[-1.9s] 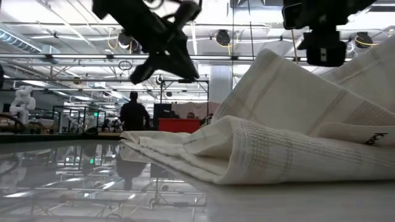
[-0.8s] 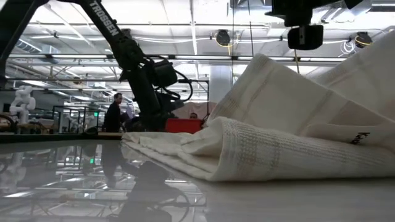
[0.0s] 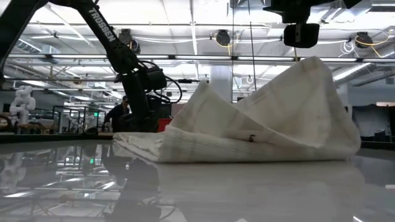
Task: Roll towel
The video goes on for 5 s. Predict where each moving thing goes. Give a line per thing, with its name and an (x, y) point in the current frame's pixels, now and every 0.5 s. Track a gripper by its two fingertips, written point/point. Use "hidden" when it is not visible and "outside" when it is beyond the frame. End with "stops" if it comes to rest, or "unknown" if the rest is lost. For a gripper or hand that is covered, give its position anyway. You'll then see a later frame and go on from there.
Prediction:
cream plaid kitchen towel: (258, 125) (256, 125) (254, 126) (254, 126) (254, 126) (254, 126) (254, 126) (254, 126) (252, 125) (248, 126) (247, 127)
robot's left gripper: (143, 144)/(143, 144) (161, 90)/(161, 90) (168, 22)/(170, 17) (186, 29)/(187, 9) (204, 81)/(206, 70) (210, 76)/(210, 71) (204, 78)/(199, 59) (208, 90)/(206, 83) (210, 70)/(210, 69) (184, 91)/(185, 90) (184, 92)/(185, 91)
robot's right gripper: outside/(262, 7) outside outside/(302, 14) outside/(280, 3) outside/(280, 4) outside/(281, 3) outside/(284, 1) outside/(283, 2) outside/(286, 7) (349, 5)/(324, 29) (306, 52)/(284, 73)

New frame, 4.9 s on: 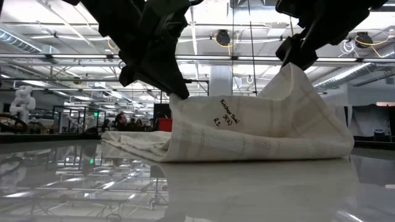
cream plaid kitchen towel: (247, 127) (247, 127) (247, 127) (246, 129) (247, 131) (247, 131) (247, 130) (247, 130) (247, 130) (244, 115) (241, 101)
robot's left gripper: (184, 92)/(185, 91) (184, 92)/(185, 91) (184, 92)/(185, 92) (166, 93)/(168, 90) (141, 90)/(147, 81) (154, 121)/(155, 115) (173, 117)/(168, 101) (178, 133)/(172, 122) (173, 133)/(167, 125) (168, 128)/(168, 128) (169, 26)/(169, 25)
robot's right gripper: (303, 52)/(284, 72) (300, 70)/(282, 85) (292, 71)/(280, 82) (293, 82)/(293, 82) (288, 77)/(288, 78) (286, 77)/(286, 77) (288, 75)/(288, 75) (289, 72)/(289, 72) (289, 72)/(289, 72) (289, 72)/(289, 72) (298, 14)/(298, 14)

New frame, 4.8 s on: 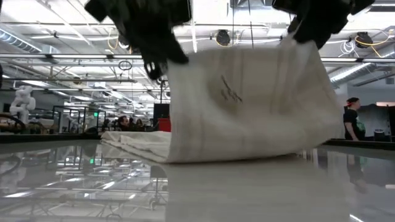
cream plaid kitchen towel: (242, 106) (240, 94) (238, 82) (238, 75) (238, 72) (238, 70) (262, 85) (272, 94) (276, 97) (285, 109) (286, 129)
robot's left gripper: (184, 64)/(184, 63) outside outside outside (183, 2)/outside outside outside outside outside outside outside
robot's right gripper: (292, 45)/(292, 45) outside outside (355, 2)/(355, 2) outside outside outside outside outside outside outside

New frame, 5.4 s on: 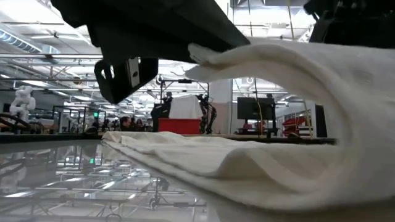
cream plaid kitchen towel: (281, 139) (275, 151) (272, 155) (272, 155) (272, 155) (272, 155) (272, 156) (262, 157) (265, 151) (257, 126) (254, 118)
robot's left gripper: (223, 41)/(225, 37) (220, 93)/(222, 90) (222, 112)/(234, 93) (189, 90)/(224, 7) outside outside (291, 0)/outside (307, 17)/outside outside outside (280, 9)/outside
robot's right gripper: outside outside outside outside outside outside outside outside outside outside (370, 118)/(370, 119)

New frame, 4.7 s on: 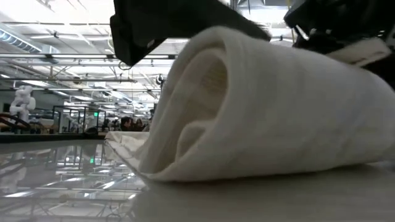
cream plaid kitchen towel: (254, 116) (253, 119) (252, 122) (253, 131) (256, 146) (259, 146) (260, 147) (260, 148) (256, 149) (251, 147) (248, 139)
robot's left gripper: (269, 28)/outside (237, 59)/outside (214, 104)/(249, 69) (209, 116)/(211, 114) (216, 155)/(219, 153) (216, 160)/(220, 158) (222, 161)/(225, 159) (221, 162)/(224, 160) (221, 159)/(230, 152) (162, 127)/(178, 106) (195, 25)/outside
robot's right gripper: outside (361, 115)/(360, 116) (346, 115)/(346, 116) (363, 113)/(360, 117) (376, 129)/(356, 149) (354, 85)/(316, 103) outside/(365, 106) outside/(348, 132) outside/(348, 150) outside/(346, 150) outside/(345, 151)

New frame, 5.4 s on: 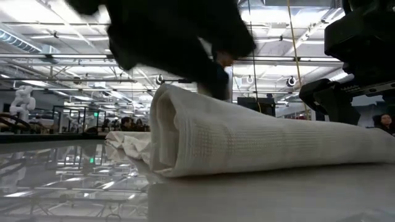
cream plaid kitchen towel: (248, 139) (249, 142) (252, 149) (256, 150) (263, 148) (270, 146) (273, 142) (268, 134) (260, 132) (265, 138) (268, 141)
robot's left gripper: (224, 65)/(248, 24) (220, 97)/(252, 66) (199, 153)/(228, 149) (214, 149)/(217, 148) (212, 156)/(217, 153) (258, 115)/(269, 102) (175, 124)/(214, 77) outside (234, 109)/(291, 56) (259, 130)/(263, 128) (292, 117)/(294, 114)
robot's right gripper: outside/(341, 150) outside/(345, 151) outside/(345, 151) outside/(356, 149) outside outside outside outside outside outside/(393, 128) (391, 79)/(352, 109)

